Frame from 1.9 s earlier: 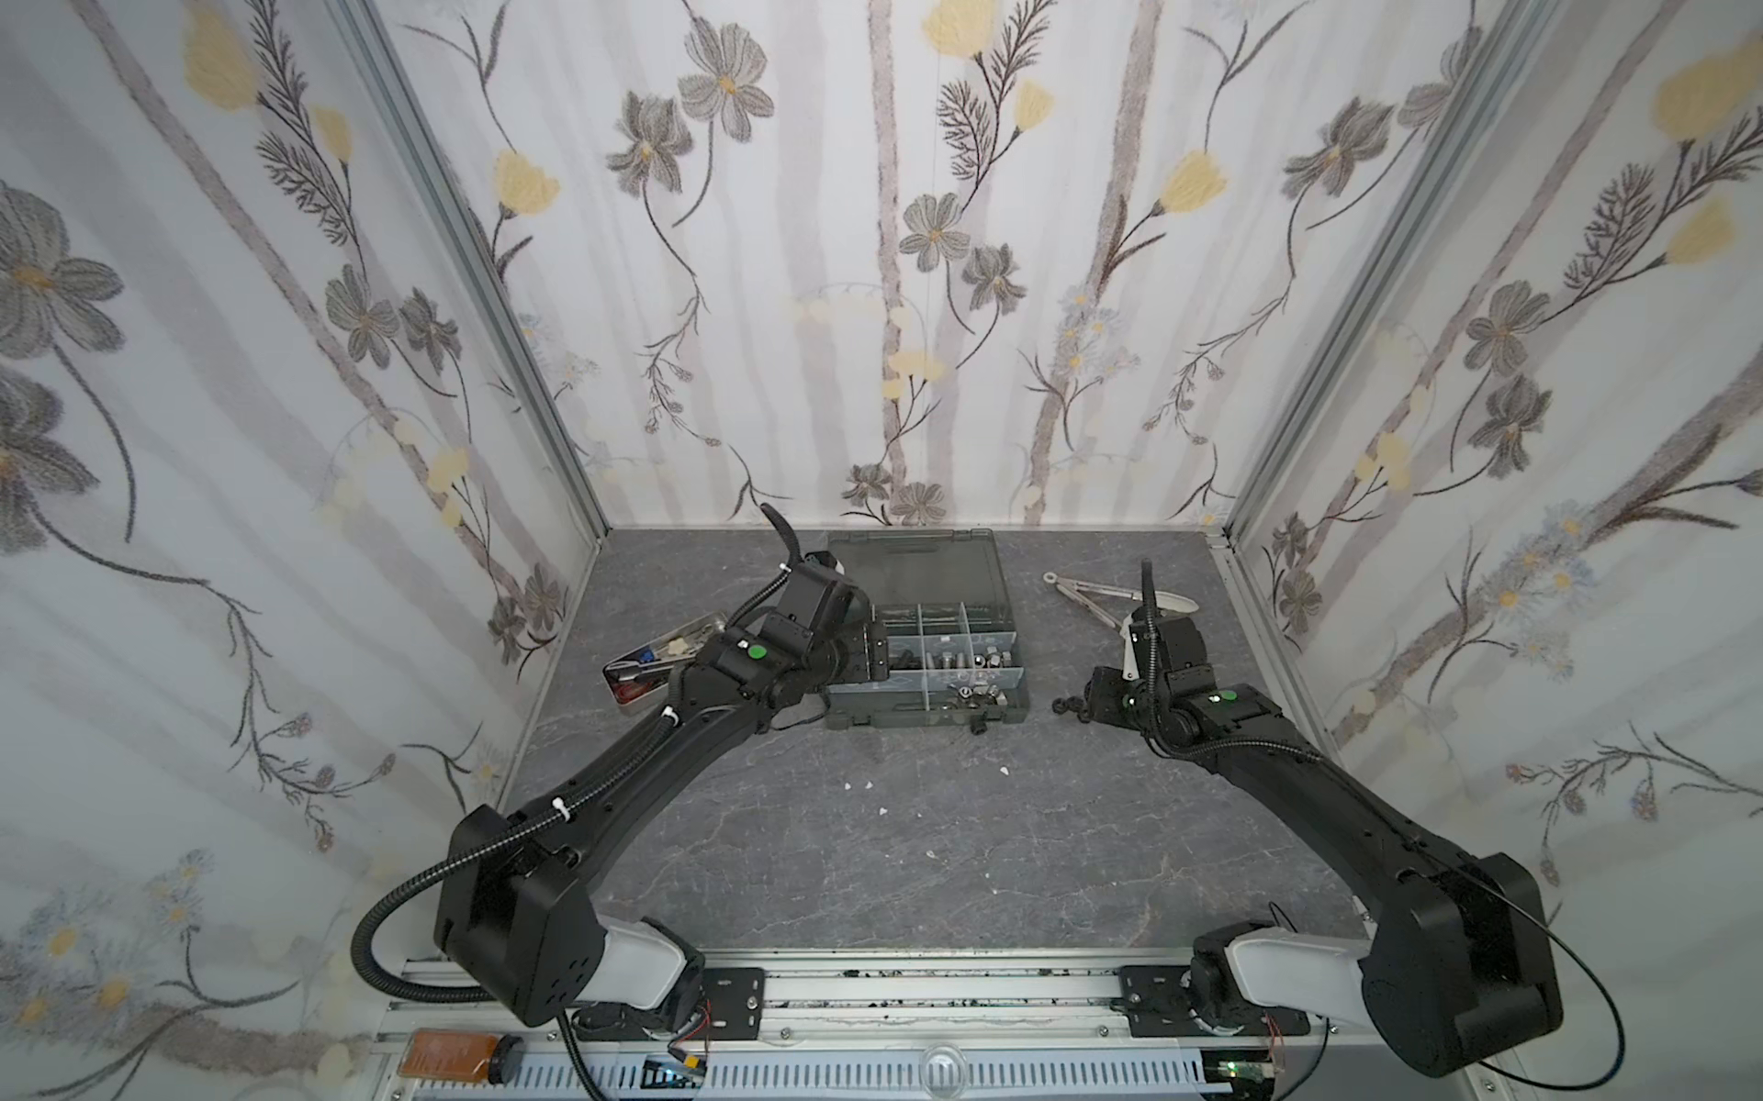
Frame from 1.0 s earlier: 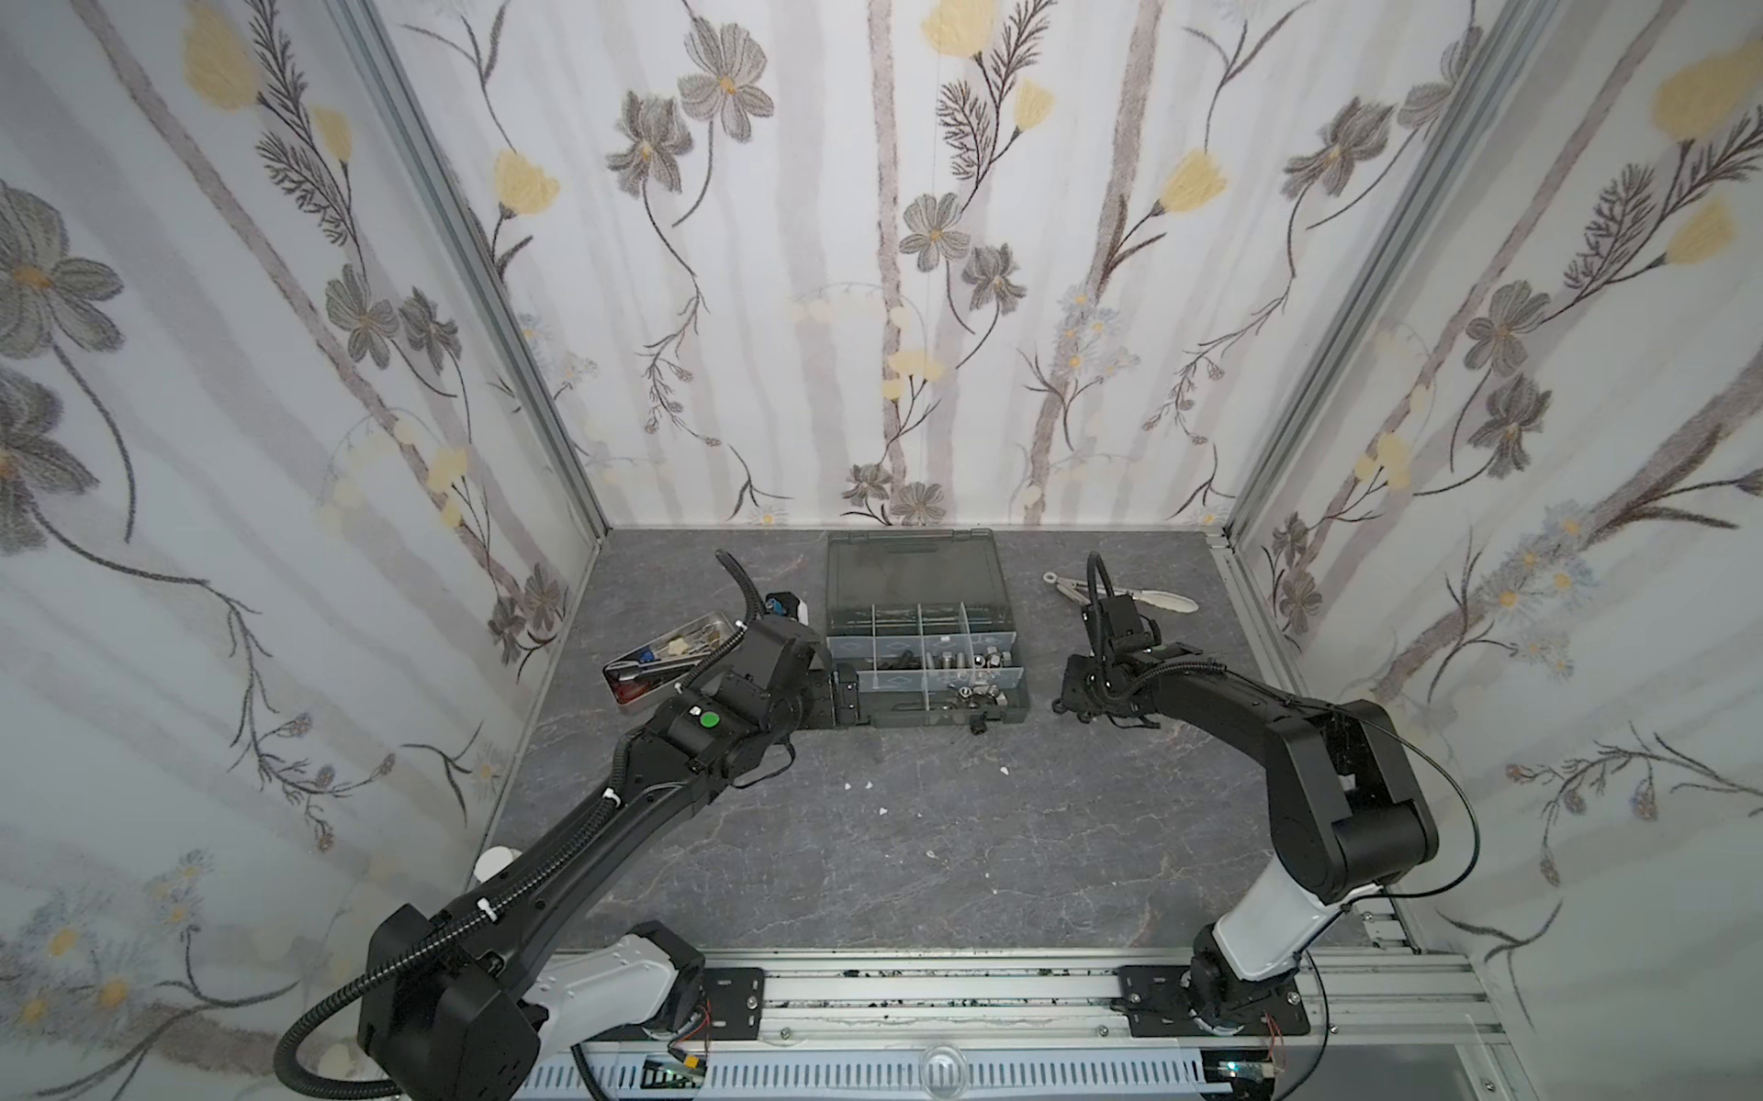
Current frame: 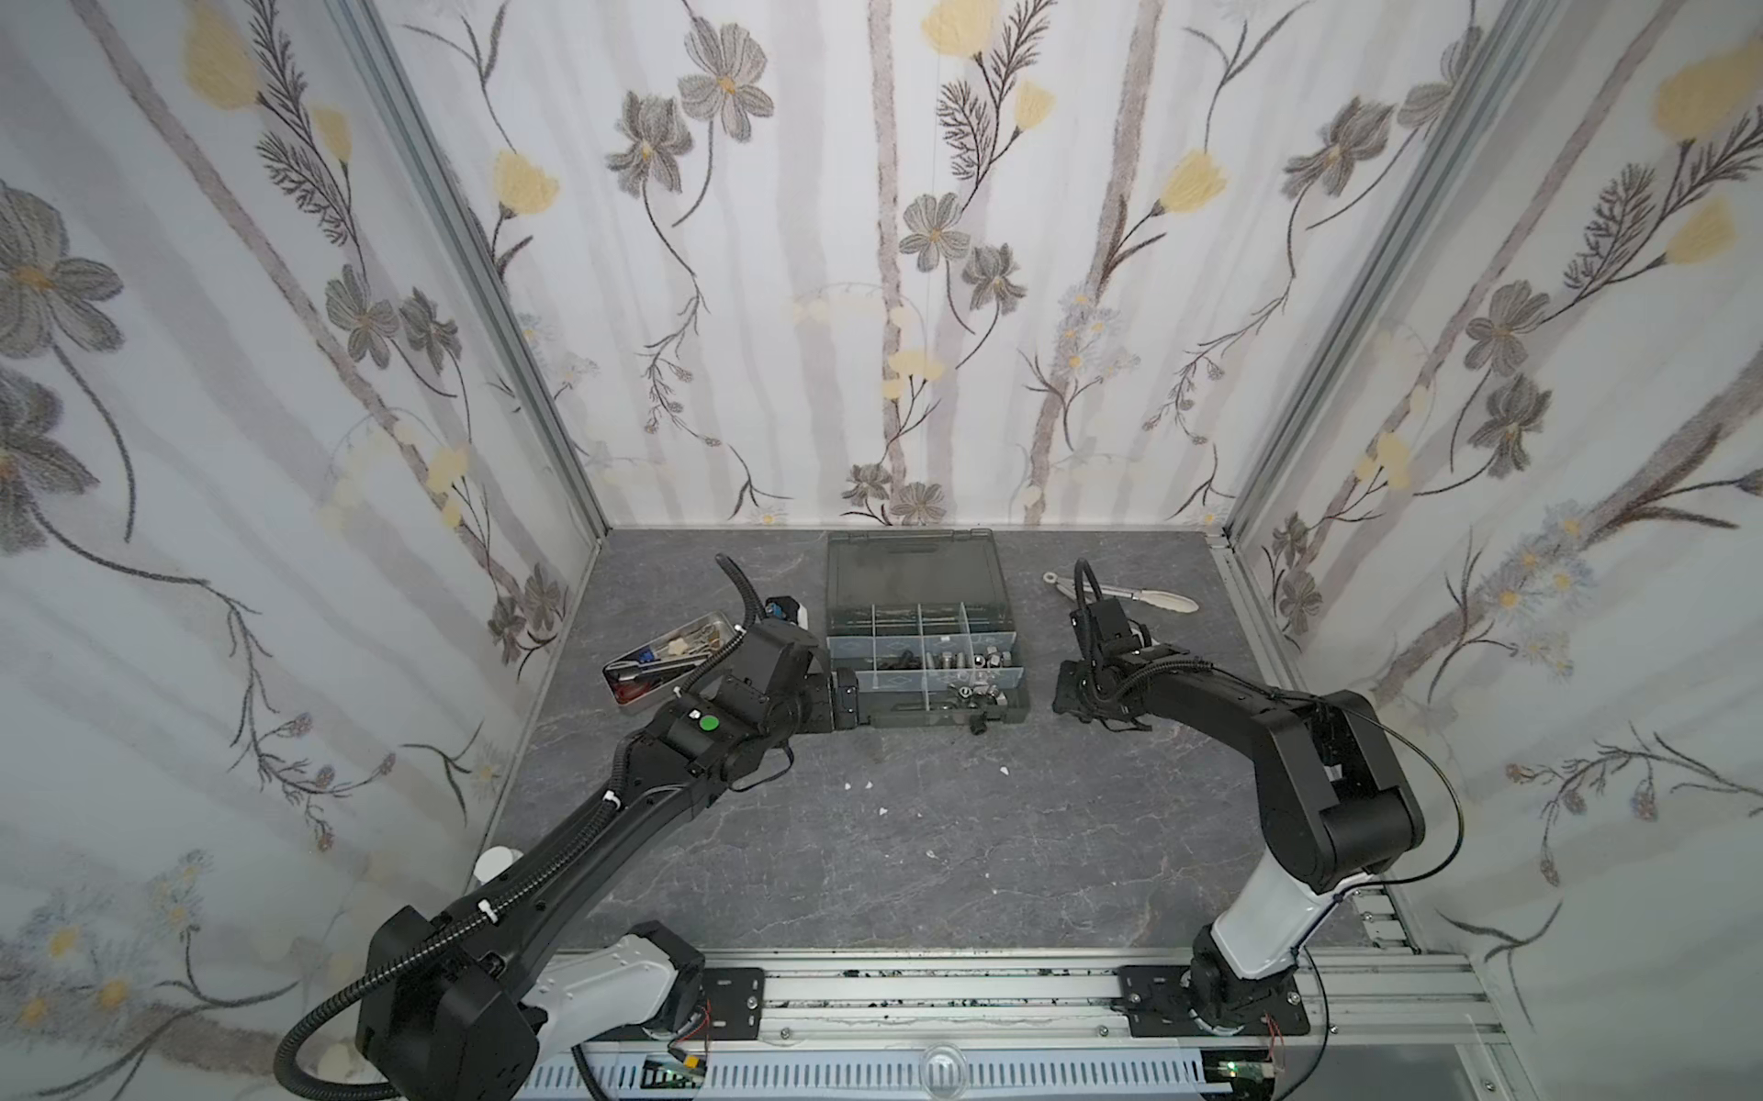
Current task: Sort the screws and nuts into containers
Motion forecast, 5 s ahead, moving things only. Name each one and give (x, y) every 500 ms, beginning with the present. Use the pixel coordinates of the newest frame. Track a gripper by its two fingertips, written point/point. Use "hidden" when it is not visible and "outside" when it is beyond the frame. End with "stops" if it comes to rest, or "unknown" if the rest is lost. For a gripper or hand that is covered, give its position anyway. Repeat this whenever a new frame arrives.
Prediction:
left gripper: (857, 721)/(854, 680) (853, 724)/(850, 683) (844, 727)/(840, 687) (823, 730)/(814, 697) (801, 733)/(787, 707) (786, 733)/(766, 718) (780, 729)/(756, 728) (775, 729)/(755, 729) (770, 729)/(755, 729) (777, 721)/(764, 721) (804, 707)/(790, 705)
right gripper: (1061, 705)/(1066, 696) (1041, 698)/(1046, 689) (982, 684)/(984, 673) (959, 693)/(959, 678) (936, 702)/(935, 682) (942, 712)/(938, 690) (975, 718)/(967, 696) (983, 718)/(972, 696) (981, 716)/(970, 696) (983, 713)/(974, 692) (992, 713)/(984, 691)

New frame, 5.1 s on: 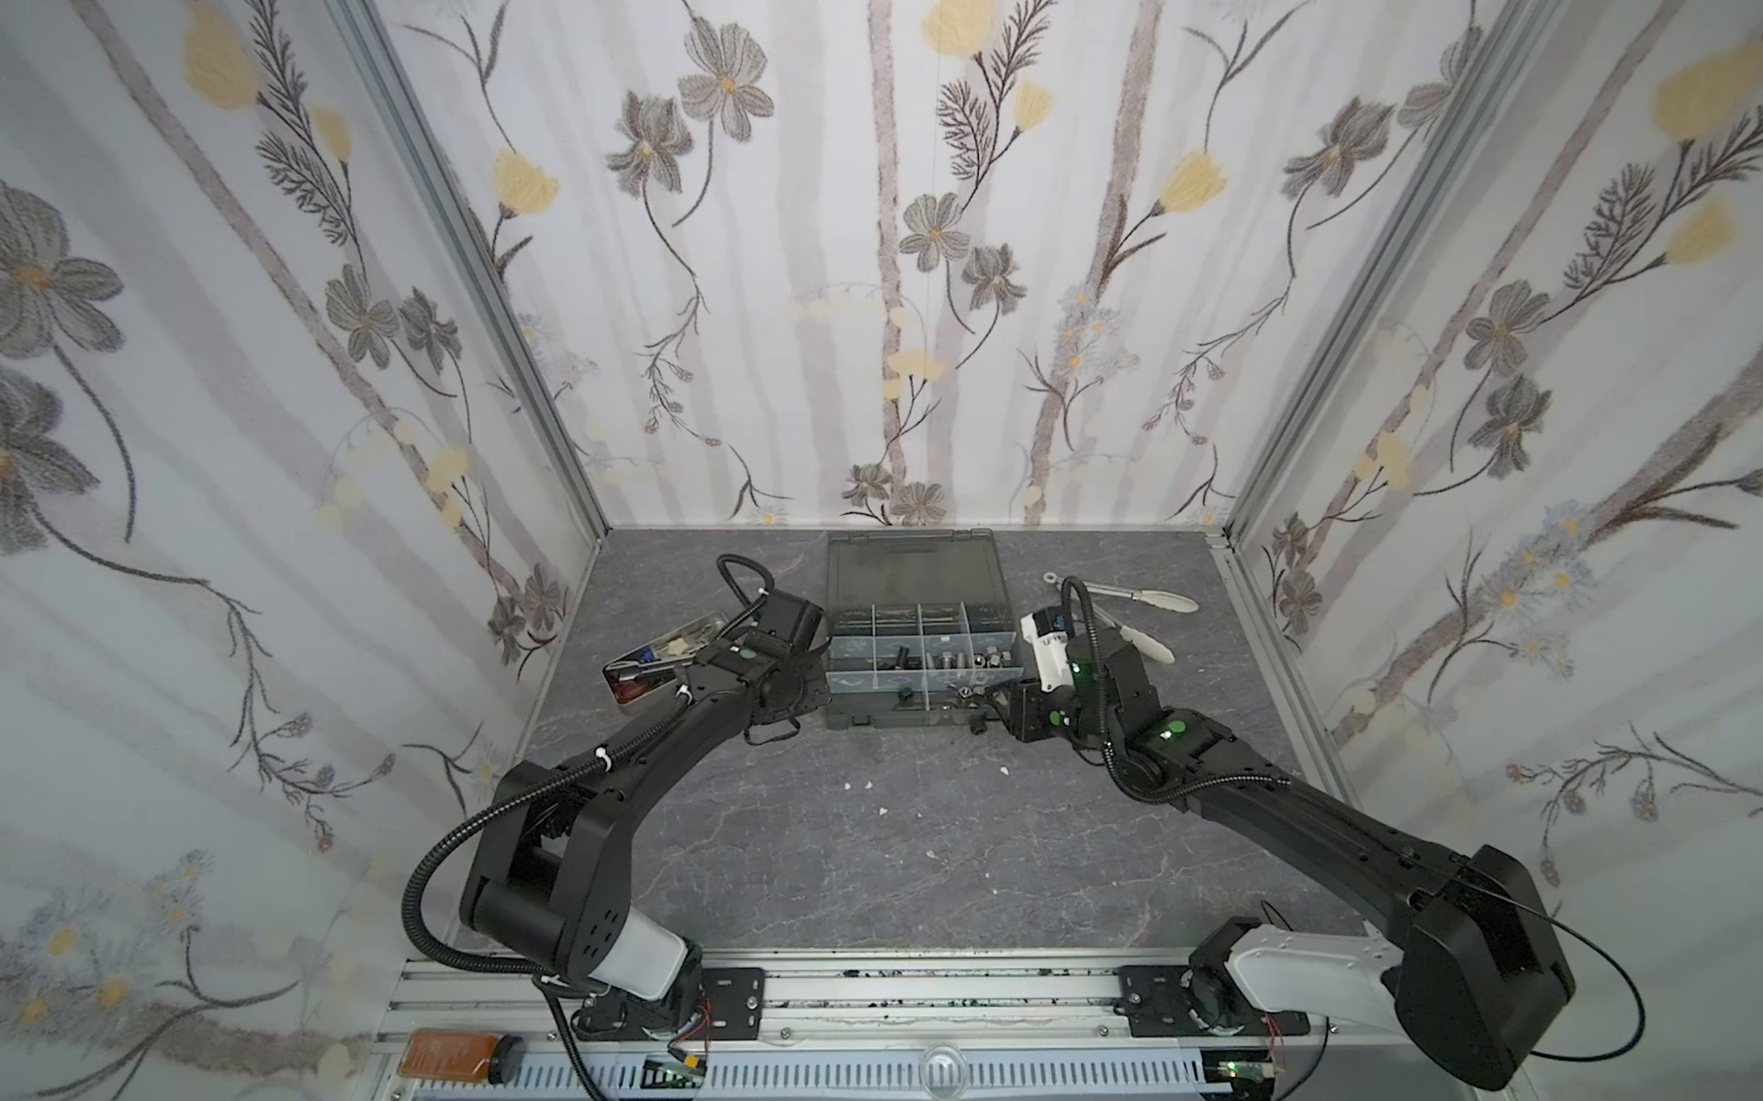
left gripper: (810, 705)/(796, 702) (870, 700)/(856, 697) (886, 689)/(874, 678) (892, 677)/(881, 655) (876, 716)/(873, 669) (865, 729)/(862, 683) (863, 729)/(860, 683) (862, 727)/(859, 683) (860, 732)/(857, 688) (850, 745)/(848, 700) (837, 755)/(835, 709)
right gripper: (995, 713)/(986, 691) (1031, 727)/(1023, 700) (1064, 733)/(1058, 704) (1096, 738)/(1094, 707) (1096, 710)/(1096, 688) (1083, 713)/(1085, 694) (1080, 713)/(1085, 698) (1079, 708)/(1084, 697) (1041, 683)/(1042, 672) (960, 681)/(960, 669) (891, 694)/(891, 678)

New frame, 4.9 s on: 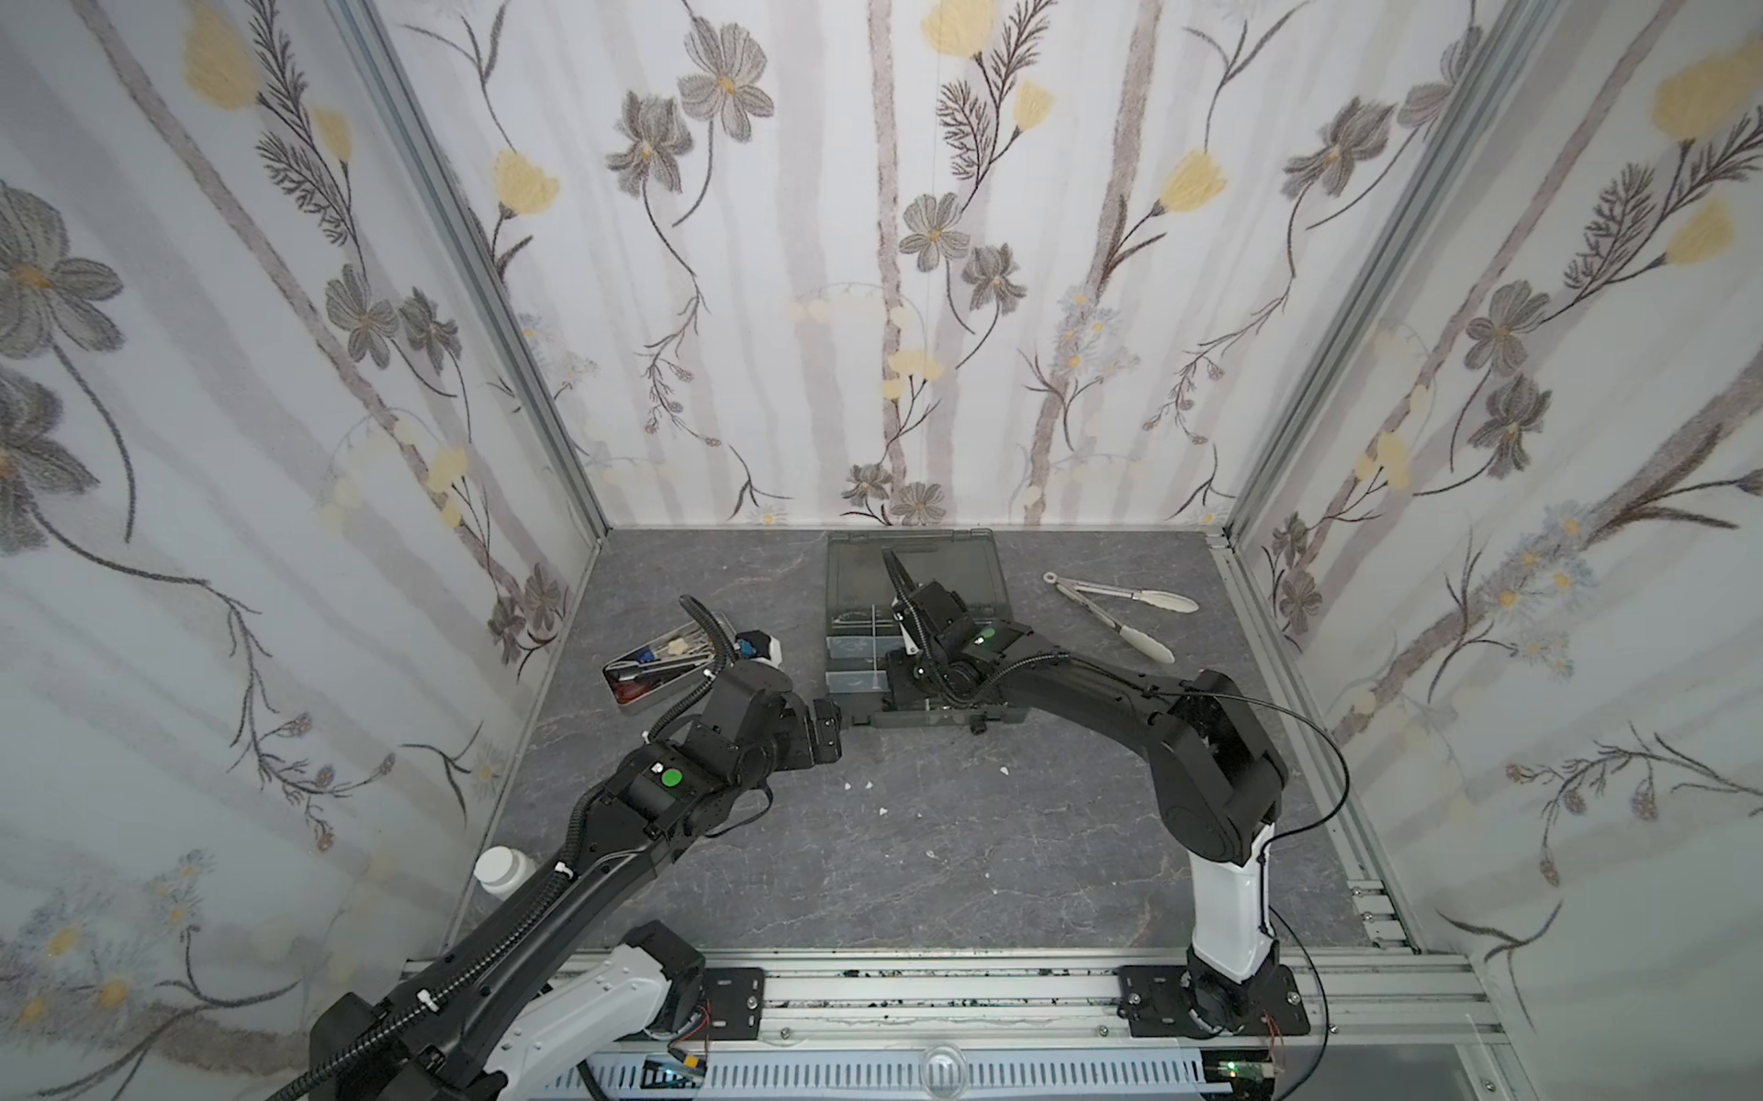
left gripper: (837, 754)/(835, 707) (837, 759)/(835, 714) (875, 775)/(872, 735) (948, 779)/(943, 747) (977, 770)/(968, 742) (993, 758)/(980, 733) (1008, 746)/(992, 724) (1003, 740)/(989, 727) (995, 735)/(986, 727) (995, 735)/(986, 727) (975, 705)/(967, 696)
right gripper: (892, 694)/(892, 680) (886, 694)/(886, 673) (972, 689)/(970, 661) (1067, 704)/(1064, 671) (1097, 711)/(1093, 677) (1112, 714)/(1106, 680) stops

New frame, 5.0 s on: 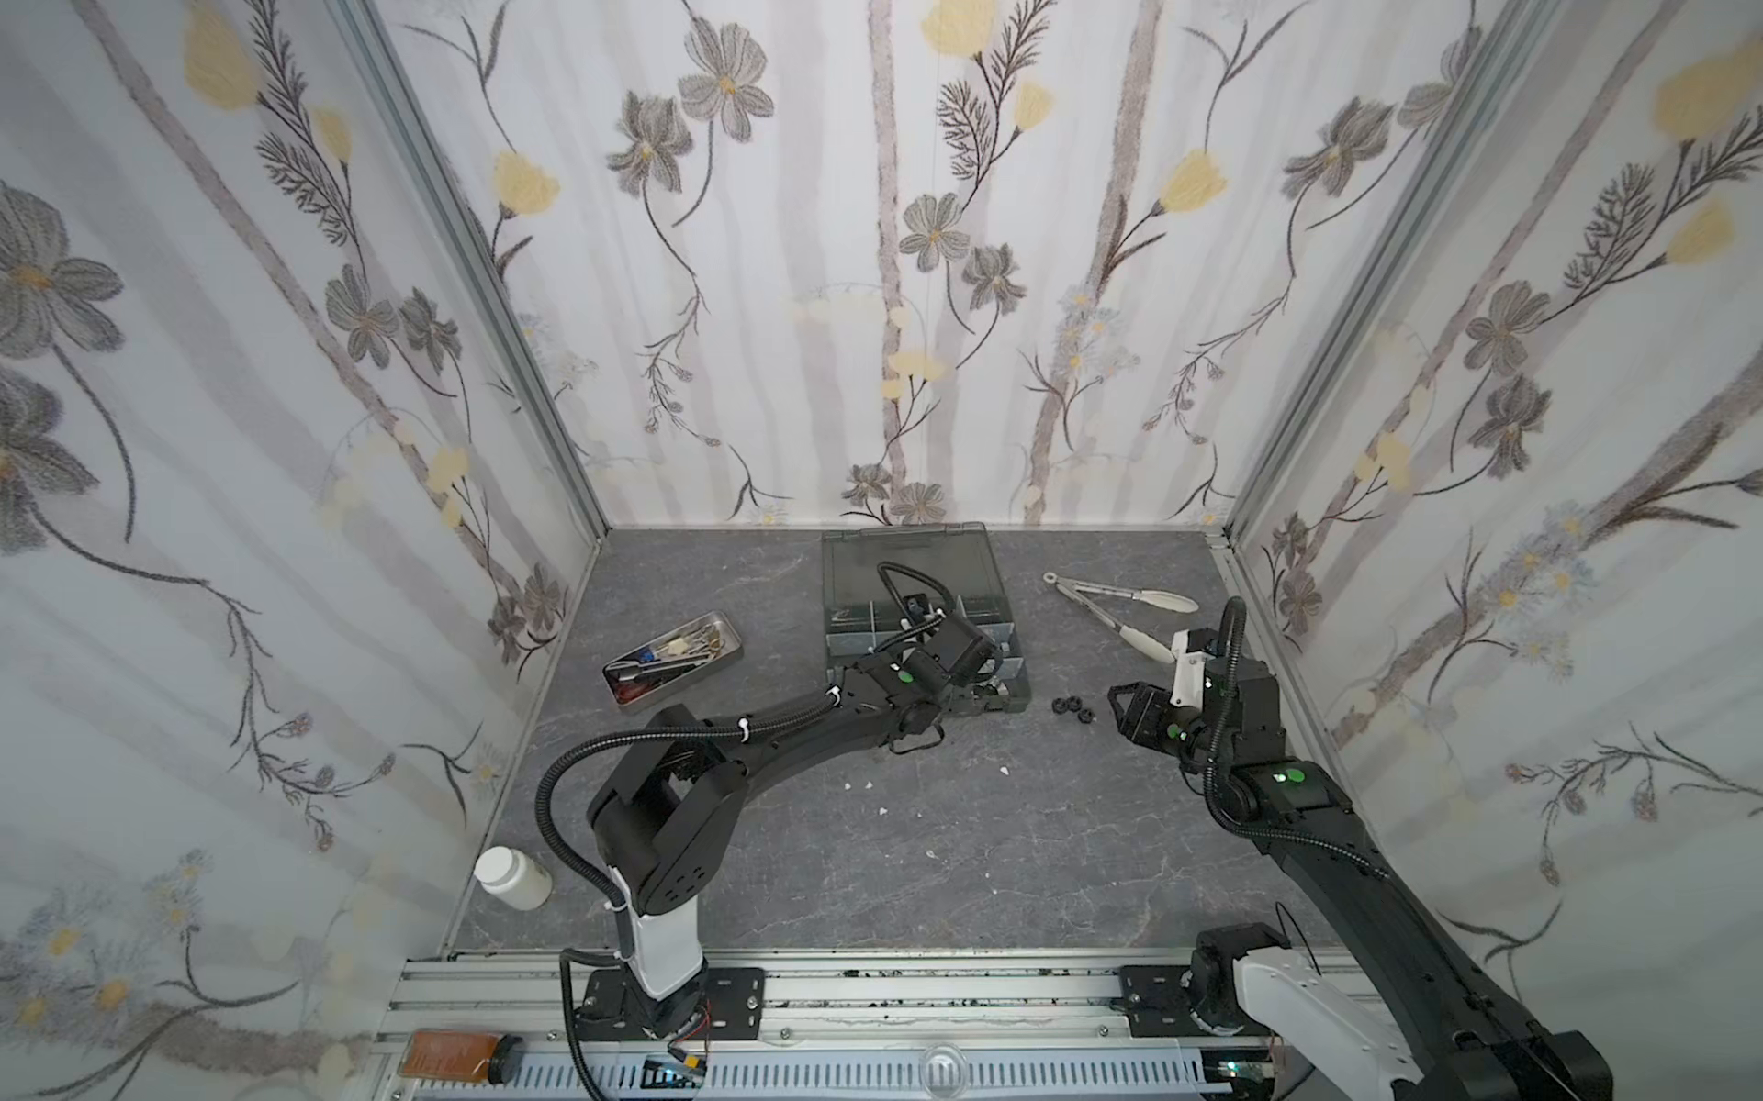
left gripper: (975, 705)/(967, 696) (904, 694)/(892, 688) (904, 690)/(894, 670) (890, 690)/(882, 653) (870, 698)/(862, 652) (851, 710)/(843, 661) (853, 706)/(845, 657) (854, 705)/(846, 655) (853, 706)/(845, 657) stops
right gripper: (1118, 724)/(1110, 691) (1094, 729)/(1088, 696) (1100, 733)/(1094, 702) (1099, 728)/(1096, 700) (1087, 721)/(1088, 694) (1072, 716)/(1074, 691) (1070, 716)/(1074, 693) (1069, 716)/(1074, 695) (1068, 716)/(1073, 699) (1067, 718)/(1070, 703) (1028, 714)/(1029, 700)

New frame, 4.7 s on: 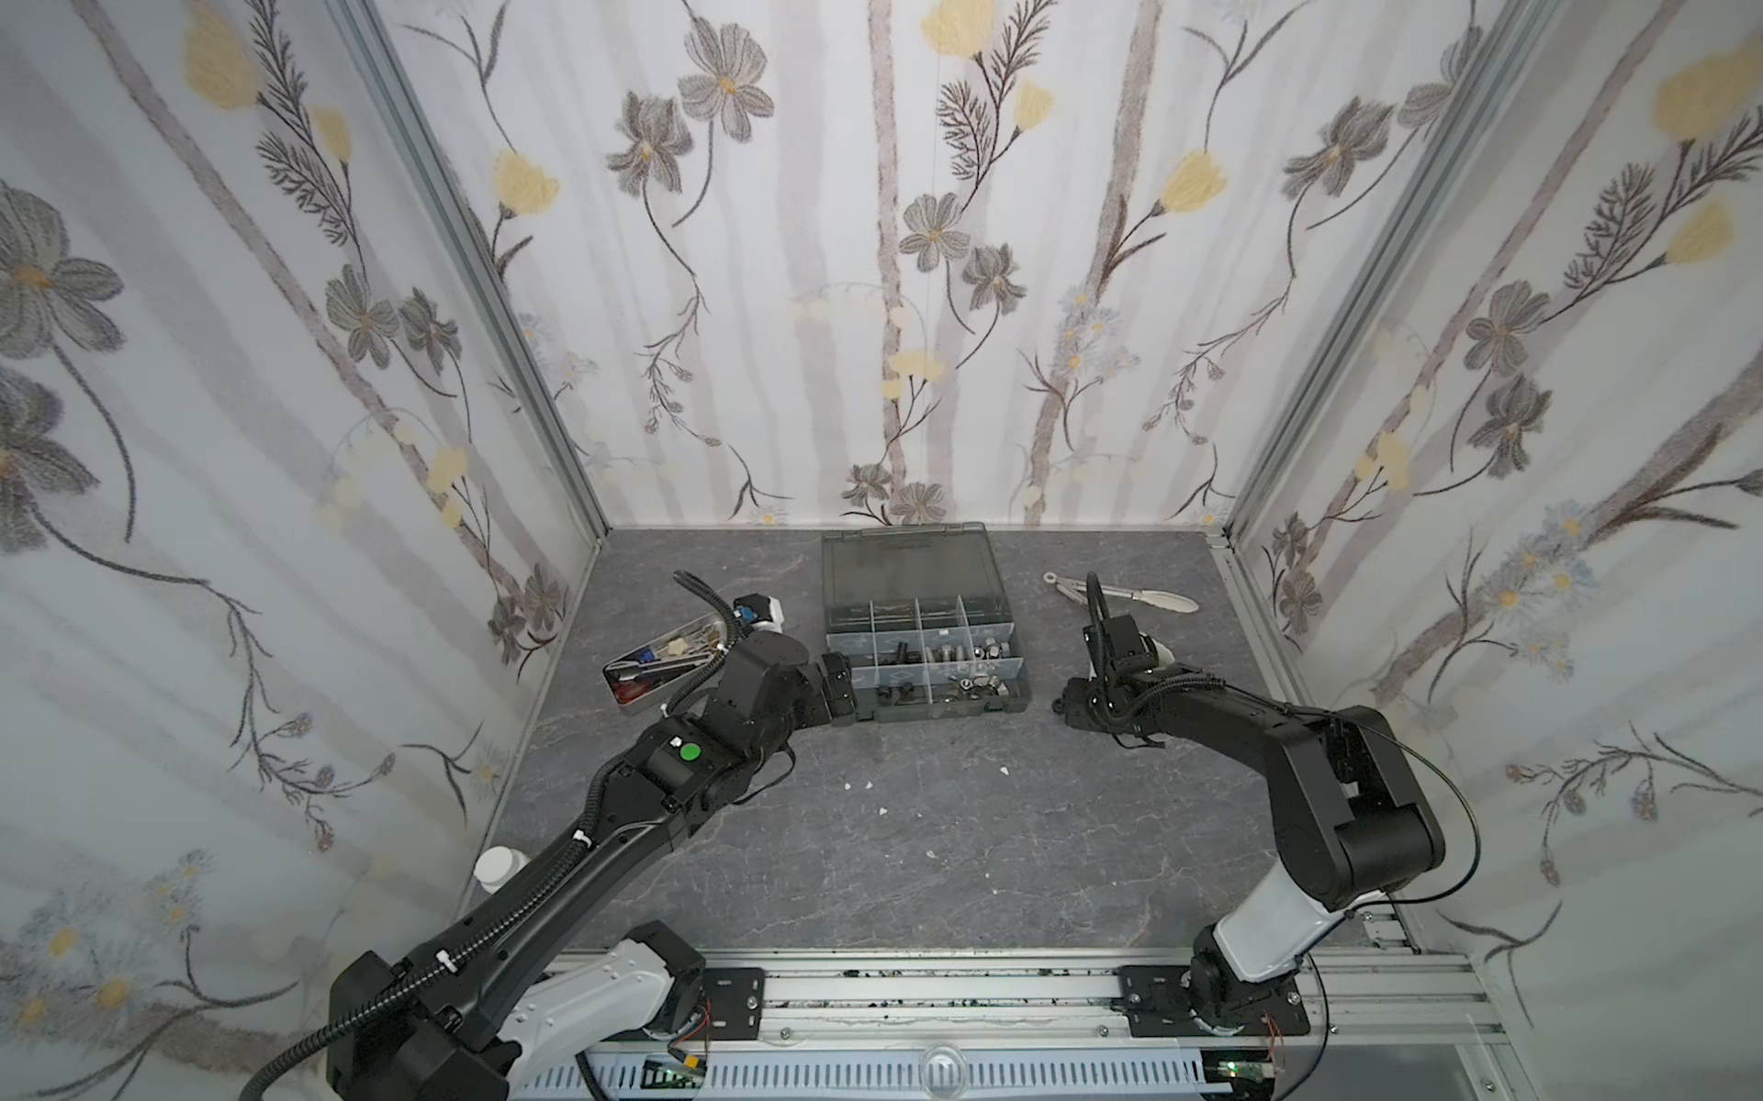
left gripper: (851, 710)/(843, 661) (840, 719)/(830, 669) (828, 727)/(818, 678) (835, 734)/(828, 685) (893, 735)/(890, 691) (979, 725)/(972, 694) (1056, 707)/(1040, 689) (1081, 709)/(1060, 697) (1076, 724)/(1058, 711) stops
right gripper: (1066, 718)/(1069, 705) (1002, 711)/(1003, 697) (939, 704)/(937, 690) (902, 696)/(899, 674) (965, 690)/(960, 657) (1083, 695)/(1076, 661) (1146, 711)/(1142, 676) (1171, 727)/(1168, 693) stops

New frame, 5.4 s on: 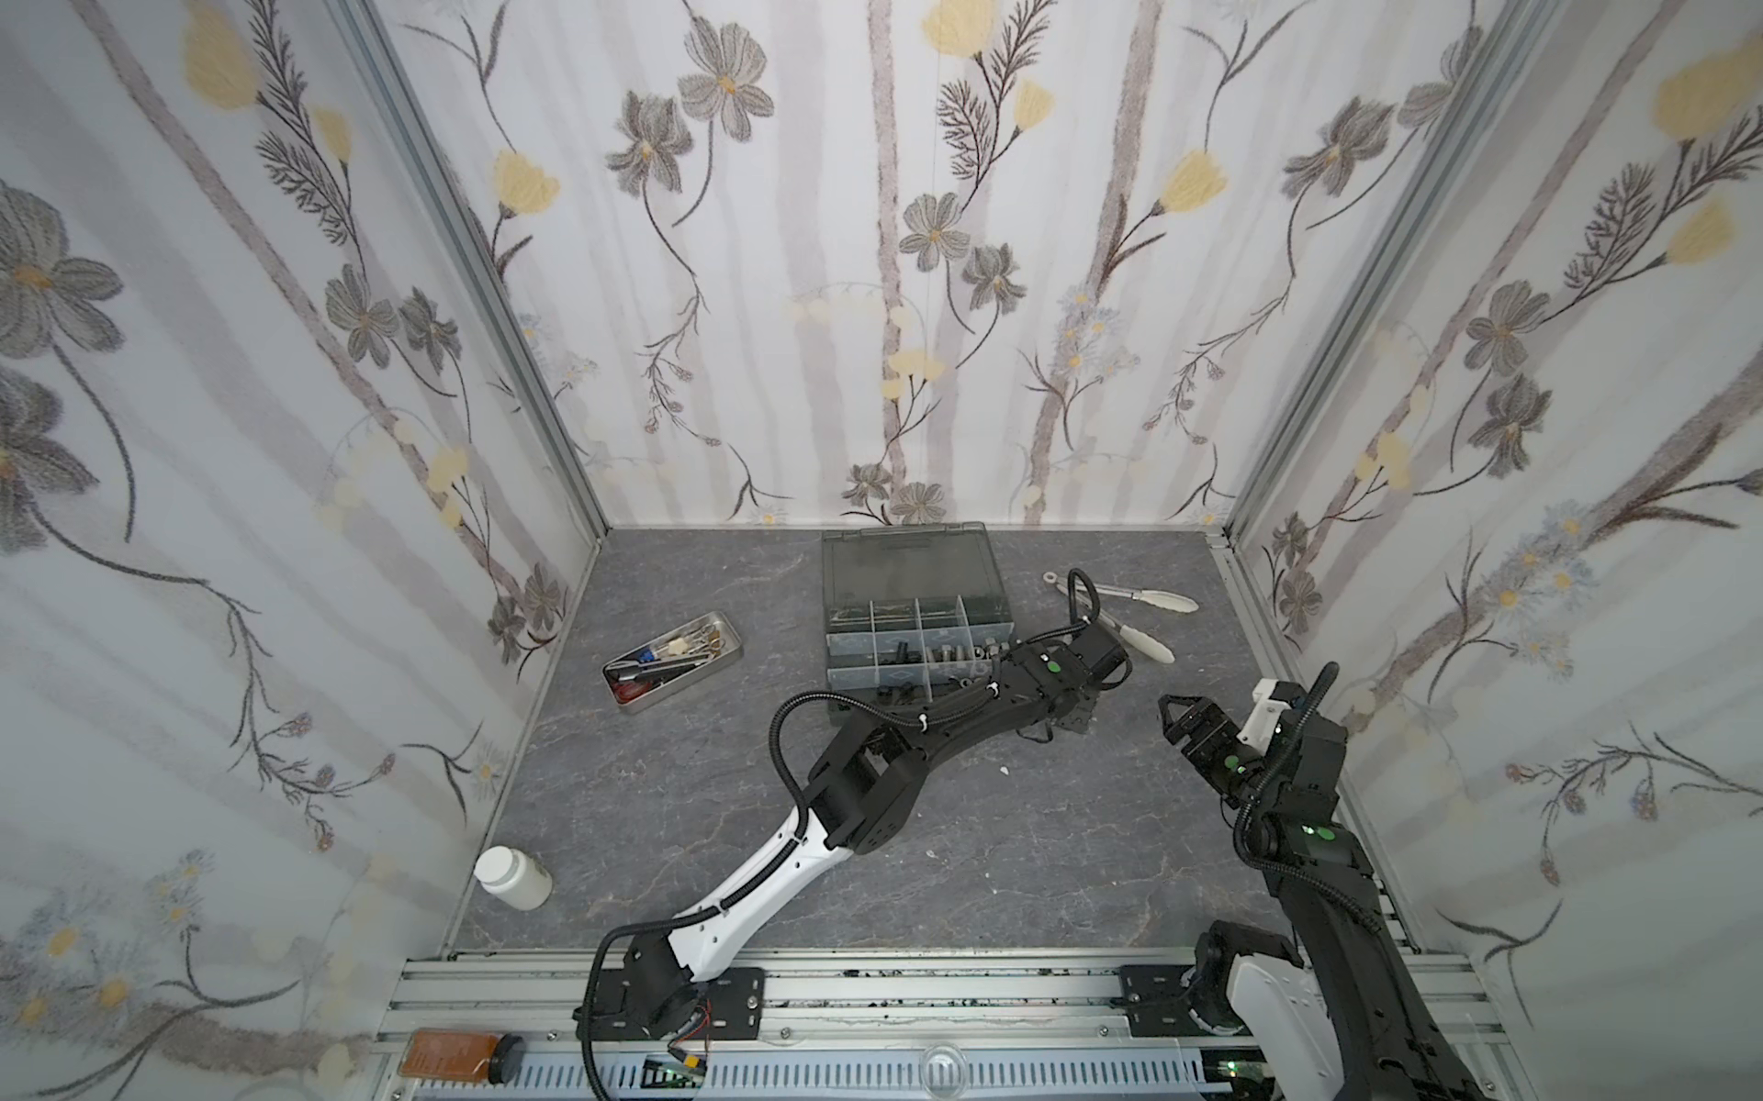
left gripper: (1072, 721)/(1061, 713) (1064, 703)/(1053, 695) (980, 693)/(969, 685) (917, 693)/(904, 686) (898, 696)/(885, 689) (900, 682)/(894, 656) (894, 687)/(891, 643) (888, 695)/(885, 647) (883, 702)/(880, 653) (877, 709)/(875, 659) (873, 713)/(871, 661)
right gripper: (1165, 732)/(1163, 696) (1143, 731)/(1135, 695) (1106, 718)/(1099, 685) (1087, 712)/(1082, 684) (1079, 715)/(1077, 690) (1070, 706)/(1072, 682) (1066, 702)/(1069, 680) (1062, 700)/(1066, 682) (1056, 698)/(1063, 684) stops

